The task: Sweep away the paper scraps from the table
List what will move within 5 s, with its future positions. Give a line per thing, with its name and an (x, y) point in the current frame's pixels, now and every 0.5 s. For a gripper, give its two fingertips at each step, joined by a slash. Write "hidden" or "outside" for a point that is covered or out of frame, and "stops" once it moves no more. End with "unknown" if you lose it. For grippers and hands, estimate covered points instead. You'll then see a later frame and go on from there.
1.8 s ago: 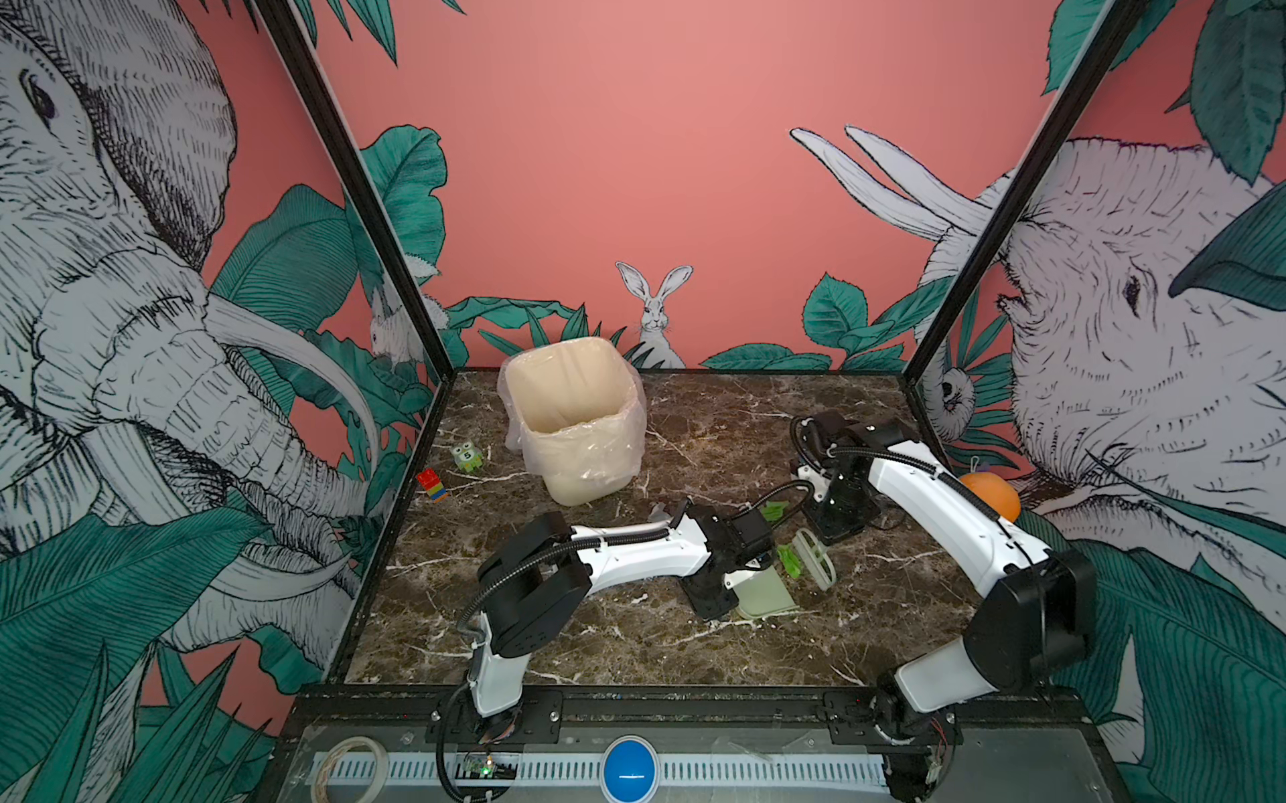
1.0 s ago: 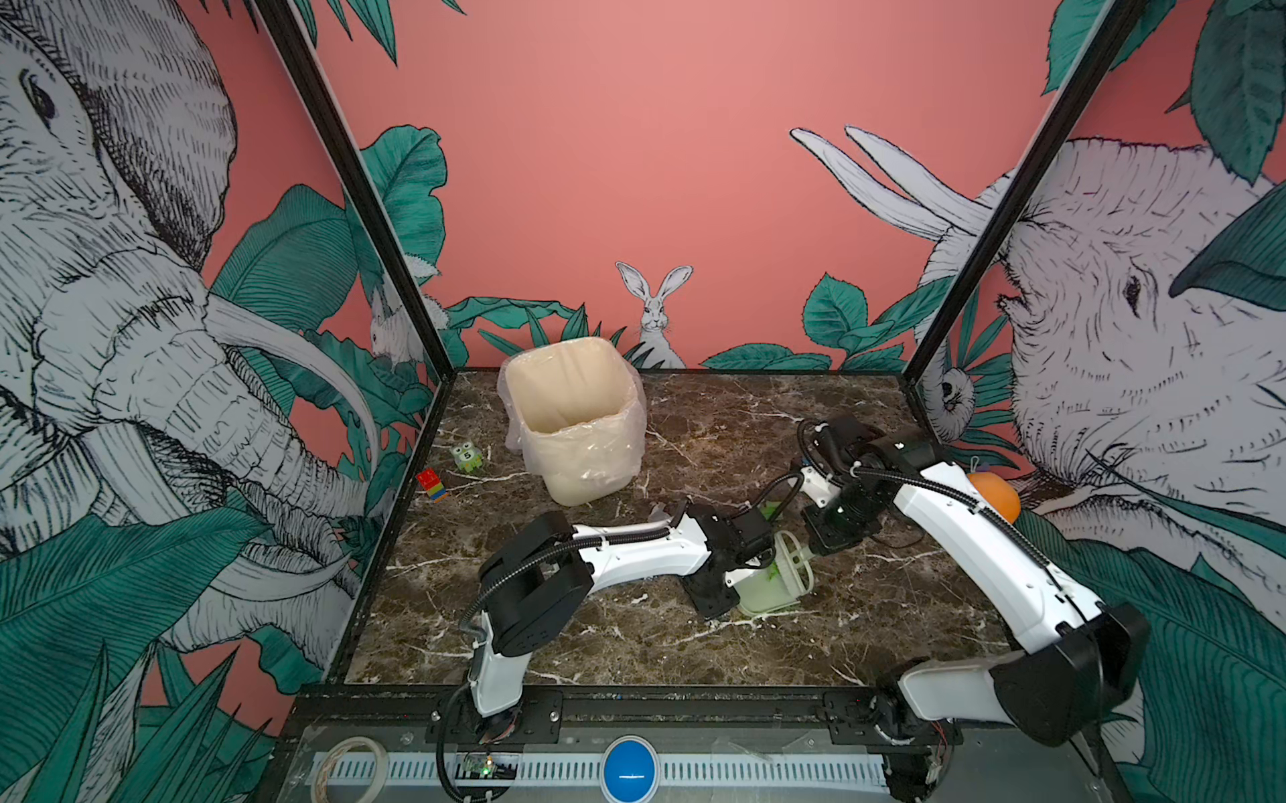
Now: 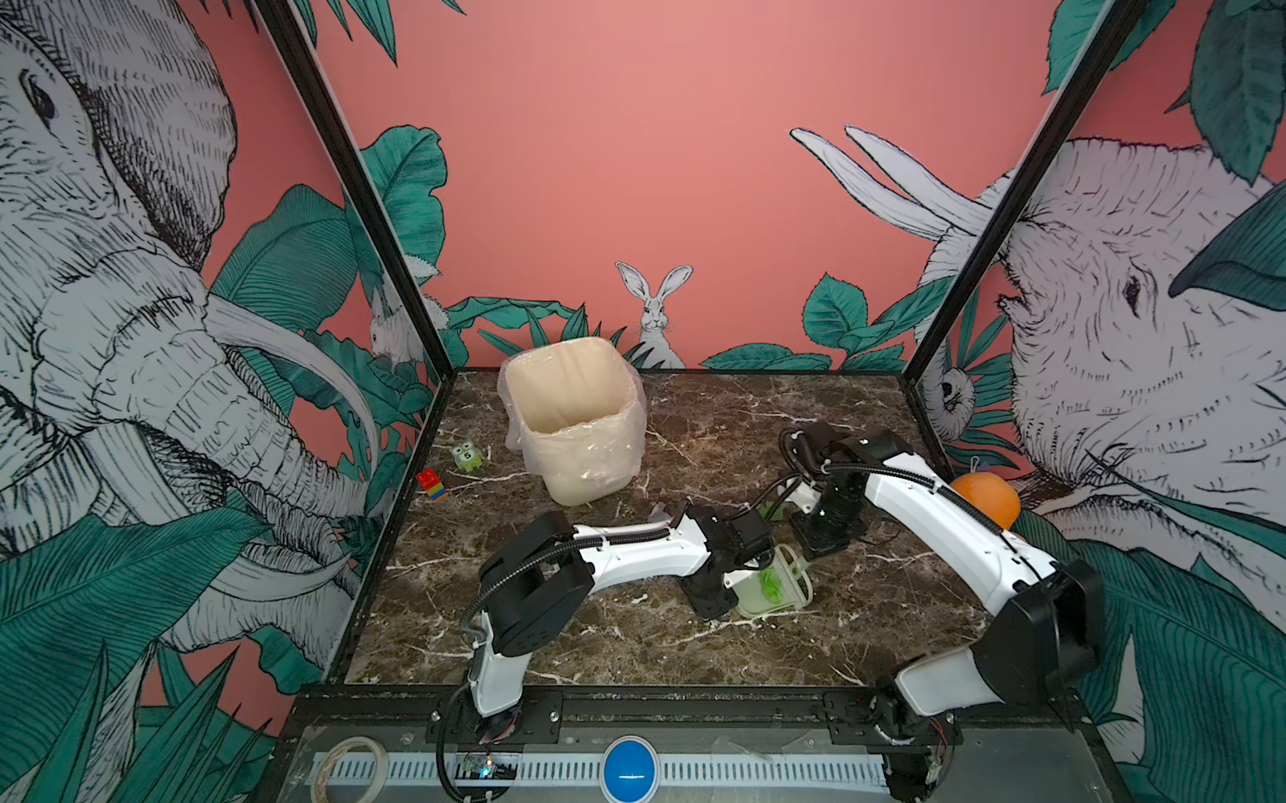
pale green dustpan: (756, 588) (753, 588) (748, 547) (742, 505) (727, 461) (672, 410) (600, 384) (562, 381) (546, 361) (552, 362) (561, 350)
pale green hand brush: (798, 570) (804, 554) (814, 543) (824, 531) (831, 522) (825, 523) (816, 536) (811, 536) (810, 538) (810, 538) (818, 530)
green paper scrap: (772, 584) (770, 584) (761, 545) (752, 507) (734, 466) (678, 416) (604, 388) (575, 389) hidden hidden hidden
robot's left gripper: (704, 602)/(708, 610) (702, 604)/(707, 611) (704, 591)/(709, 599) (699, 560)/(705, 567) (674, 509)/(681, 516) (620, 462)/(629, 467) (559, 441)/(569, 444) (517, 428)/(526, 432) (497, 411)/(505, 417) (506, 395)/(510, 403) (505, 391)/(507, 399)
robot's right gripper: (806, 557)/(807, 557) (817, 543)/(819, 543) (857, 515)/(859, 515) (858, 517)/(860, 517) (850, 518)/(852, 518) (847, 517)/(848, 518) (839, 530)/(840, 530) stops

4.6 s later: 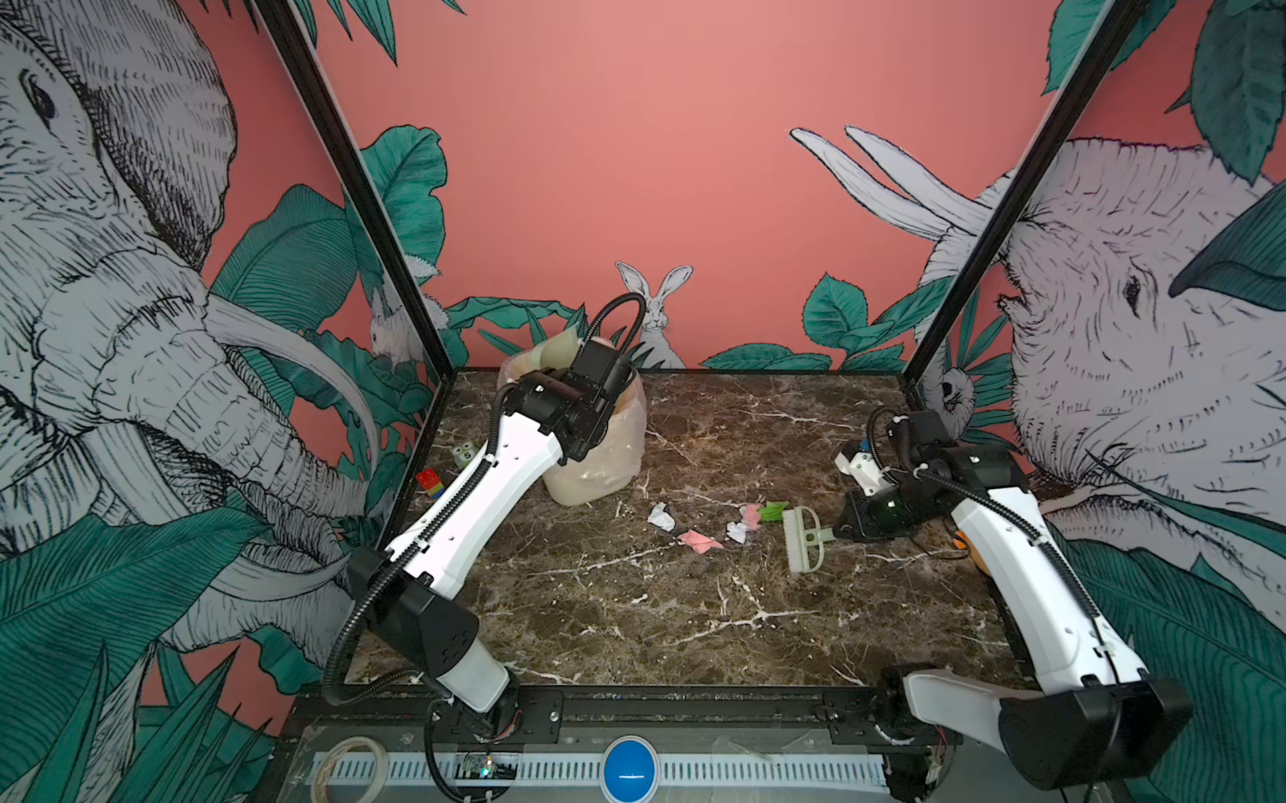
pale green dustpan: (555, 363) (563, 347) (572, 331) (617, 364) (679, 468) (682, 537) (685, 560) (680, 579) (680, 586) (682, 593) (686, 606)
pale green hand brush: (810, 538) (821, 528) (831, 518) (830, 504) (814, 493) (805, 502) (797, 522) (776, 516) (768, 539) (774, 560) (785, 566)
green paper scrap: (774, 512) (774, 512) (774, 512) (774, 512) (774, 512) (768, 516) (753, 526) (749, 528) (746, 553) (743, 578) (742, 588)
pink paper scrap: (752, 516) (752, 516) (752, 516) (752, 516) (752, 516) (745, 517) (729, 519) (725, 520) (725, 532) stops
white paper scrap: (737, 532) (737, 532) (737, 532) (737, 532) (737, 532) (735, 534) (730, 541) (729, 542) (722, 550) stops
robot's left gripper: (509, 391)/(512, 400) (503, 391)/(505, 400) (500, 387)/(504, 396) (569, 403)/(576, 410) (627, 527)/(634, 534) (621, 578)/(628, 584) (626, 593)/(632, 600) (625, 616)/(631, 622) (622, 621)/(628, 628) (624, 627)/(630, 634) (627, 639)/(633, 646)
robot's right gripper: (835, 532)/(837, 532) (837, 533)/(838, 533) (844, 533)/(846, 533) (855, 496)/(857, 495) (818, 482)/(819, 481) (807, 500)/(808, 499) (802, 520)/(803, 519) (783, 504)/(783, 503) (771, 528)/(771, 527) (778, 568)/(778, 566) (794, 552)/(795, 551)

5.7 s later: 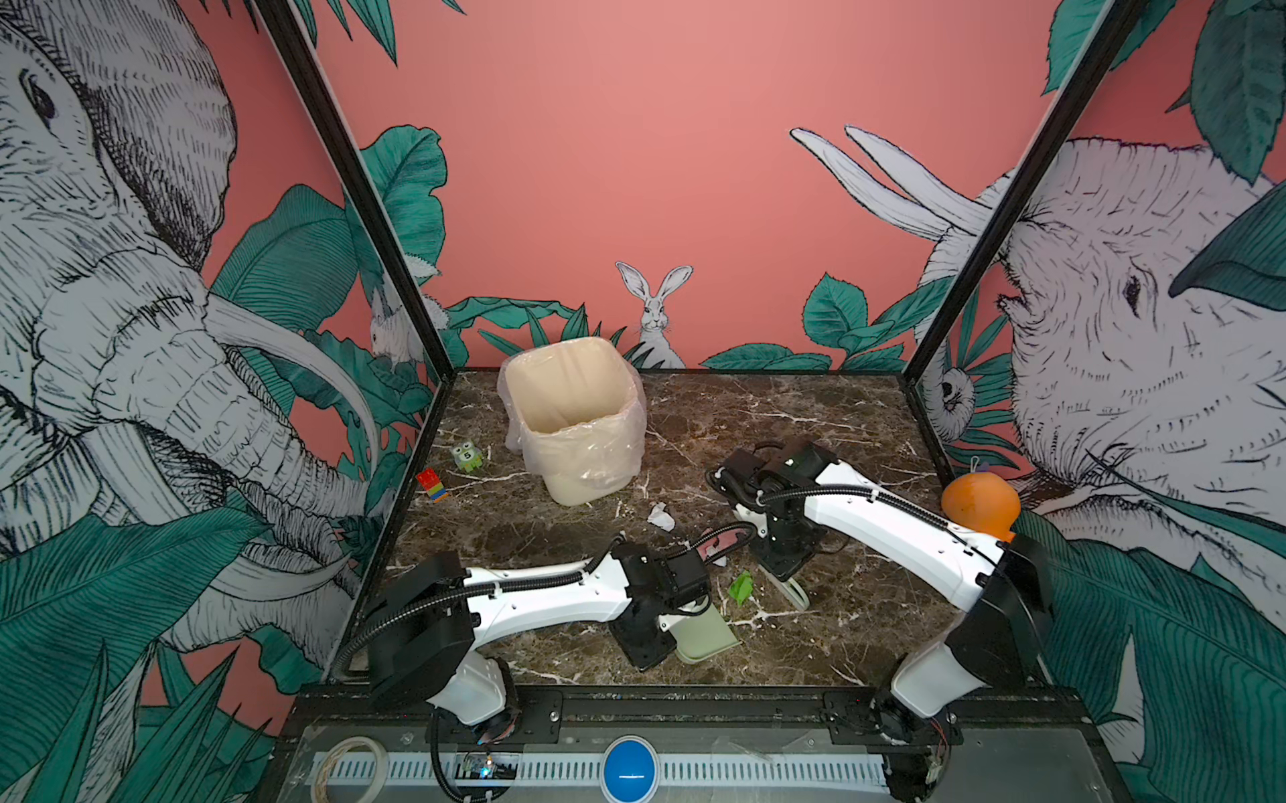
pale green dustpan: (697, 630) (699, 626) (699, 626) (700, 625) (701, 623) (704, 610) (714, 573) (699, 505) (651, 442) (592, 405) (558, 390)
pale green hand brush: (786, 580) (782, 582) (769, 586) (747, 595) (745, 594) (768, 573) (790, 563) stops
green paper scrap: (742, 588) (742, 588) (734, 591) (713, 611) (704, 623) (705, 614) (714, 581) (699, 515) (653, 451) (591, 414) (561, 399)
robot's left gripper: (641, 653)/(647, 661) (644, 648)/(649, 655) (644, 647)/(650, 654) (642, 646)/(648, 653) (646, 643)/(651, 651) (648, 641)/(653, 648) (651, 616)/(658, 624) (644, 550)/(652, 556) (608, 490)/(617, 495) (547, 454)/(556, 457) (514, 434)/(523, 437)
robot's right gripper: (788, 570)/(790, 568) (784, 571)/(785, 570) (771, 573)/(772, 572) (748, 593)/(749, 592) (745, 593)/(747, 592) (782, 568)/(784, 567) (809, 560)/(811, 560) stops

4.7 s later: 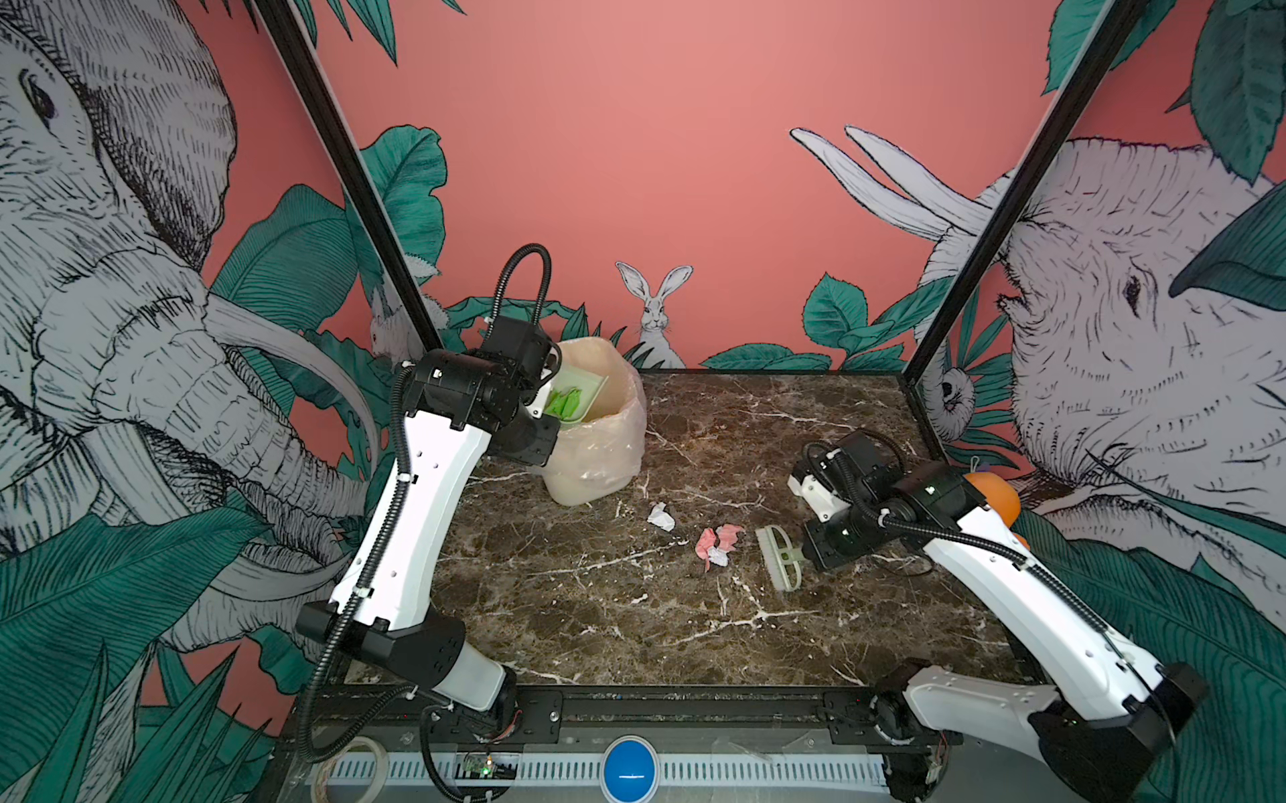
pale green dustpan: (567, 393) (553, 387) (552, 372) (554, 360) (551, 362) (564, 352) (632, 447) (670, 524) (668, 568) (672, 591) (676, 597)
pale green hand brush: (786, 556) (786, 556) (786, 557) (788, 558) (787, 560) (782, 560) (766, 561) (760, 563) (769, 557) (766, 531) (760, 538)
robot's left gripper: (525, 447)/(534, 450) (507, 428)/(515, 432) (503, 413)/(510, 419) (506, 399)/(511, 407) (504, 397)/(507, 405) (509, 385)/(515, 392) (593, 475)/(600, 482) (612, 570)/(618, 576) (613, 605)/(620, 612) (619, 629)/(625, 635) (626, 633)/(633, 639)
robot's right gripper: (805, 553)/(807, 552) (805, 553)/(806, 553) (805, 552)/(807, 552) (807, 554)/(808, 554) (807, 555)/(808, 554) (806, 555)/(807, 554) (783, 553)/(784, 552) (775, 557)/(776, 556) (783, 548)/(784, 547) (776, 520)/(777, 519) (771, 524)/(772, 523)

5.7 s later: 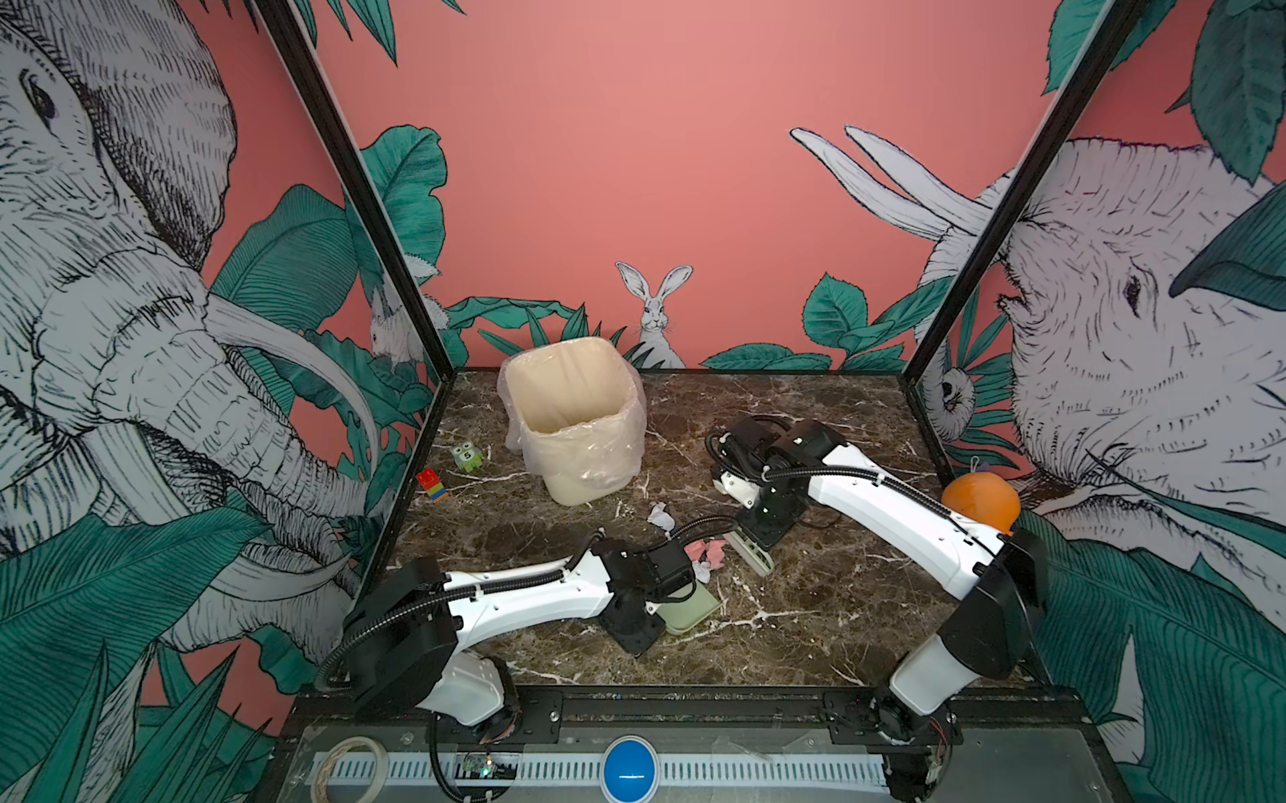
pale green dustpan: (681, 604) (681, 604) (681, 604) (681, 604) (681, 604) (681, 604) (683, 591) (688, 565) (674, 504) (637, 440) (576, 413)
pale green hand brush: (752, 548) (758, 538) (737, 560) (739, 563) (726, 571) (707, 582) (730, 561) (768, 533) (780, 545) stops
pink paper scrap: (715, 552) (715, 552) (705, 570) (708, 584) (702, 596) (691, 604) (693, 592) (697, 566) (684, 504) (653, 440) (591, 412)
pink paper scrap: (695, 552) (695, 552) (695, 560) (700, 576) (694, 589) (683, 598) (683, 584) (687, 556) (673, 492) (643, 430) (582, 405)
white paper scrap: (701, 572) (701, 572) (693, 584) (690, 603) (683, 616) (675, 624) (676, 613) (681, 589) (668, 529) (635, 466) (573, 434)
robot's left gripper: (630, 633)/(636, 640) (631, 634)/(638, 640) (630, 636)/(636, 643) (630, 637)/(636, 644) (629, 639)/(635, 645) (627, 640)/(634, 647) (628, 634)/(635, 640) (633, 608)/(639, 614) (635, 561)/(642, 567) (586, 498)/(595, 504) (529, 471)/(539, 474)
robot's right gripper: (760, 538)/(761, 537) (762, 526)/(763, 525) (742, 549)/(744, 548) (732, 563)/(733, 562) (737, 547)/(738, 546) (705, 563)/(706, 562) (731, 538)/(732, 537) (785, 529)/(786, 528) (796, 538)/(798, 538) stops

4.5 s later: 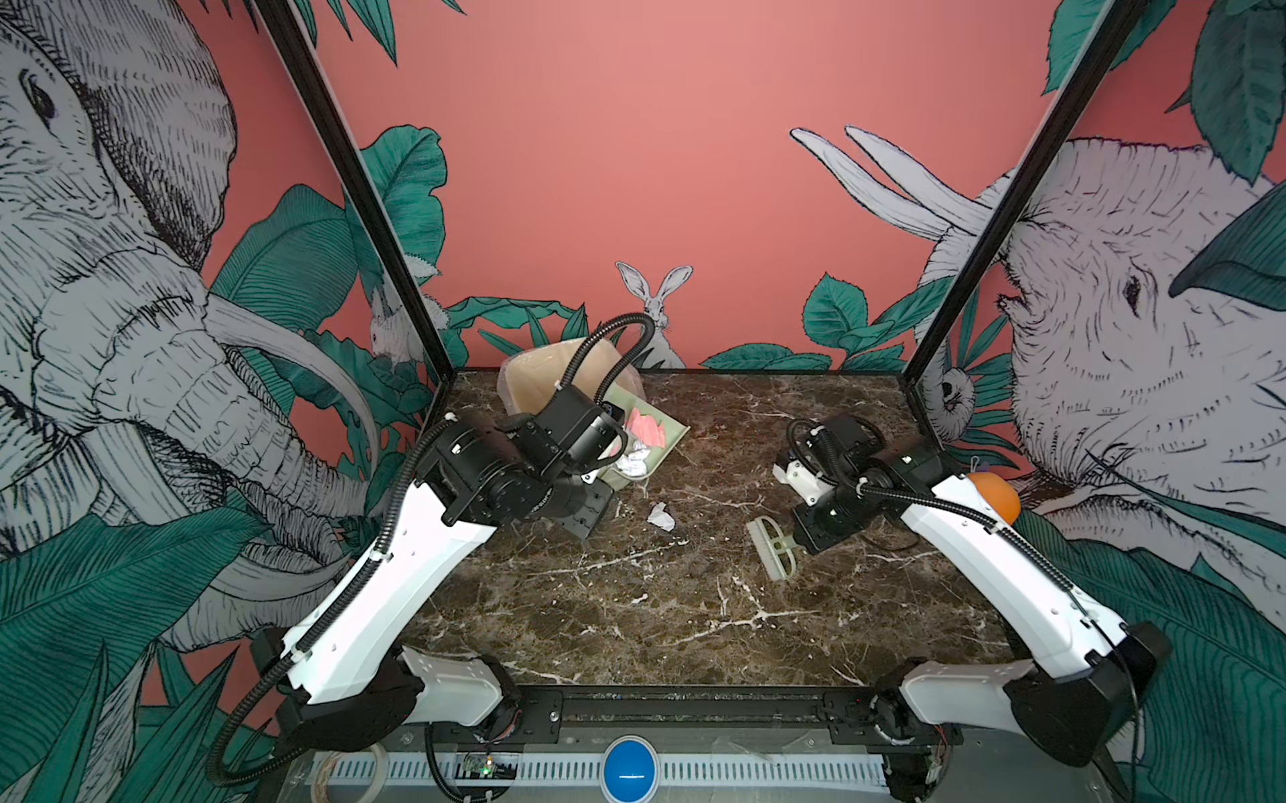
pale green dustpan: (635, 436) (572, 412) (549, 393) (545, 379) (550, 356) (549, 363) (550, 361) (587, 359) (655, 411) (660, 433) (672, 476)
pale green hand brush: (778, 546) (773, 551) (771, 553) (771, 554) (773, 558) (774, 557) (771, 556) (721, 539) (661, 517) (670, 510) (736, 514)
pink paper scrap: (651, 436) (586, 410) (562, 389) (557, 374) hidden hidden hidden hidden hidden hidden hidden
pink paper scrap: (641, 426) (578, 403) (556, 384) (553, 370) hidden hidden hidden hidden hidden hidden hidden
white paper scrap: (633, 462) (568, 432) (548, 407) hidden hidden hidden hidden hidden hidden hidden hidden
white paper scrap: (661, 518) (661, 518) (661, 518) (661, 518) (661, 518) (661, 518) (661, 518) (661, 518) (662, 518) (669, 520) (701, 519)
robot's left gripper: (583, 495)/(592, 500) (525, 469)/(534, 473) (501, 438)/(510, 441) (494, 414)/(502, 418) (500, 408)/(507, 415) (505, 404)/(509, 412) (495, 392)/(498, 401) (510, 388)/(517, 395) (594, 463)/(601, 470) (598, 481)/(605, 487) (605, 502)/(612, 509)
robot's right gripper: (797, 539)/(798, 538) (795, 542)/(796, 541) (791, 541)/(792, 540) (791, 544)/(793, 543) (794, 547)/(795, 547) (795, 546)/(796, 545) (794, 546)/(795, 545) (755, 530)/(756, 530) (682, 510)/(683, 510) (695, 502)/(697, 502) (777, 530)/(779, 530)

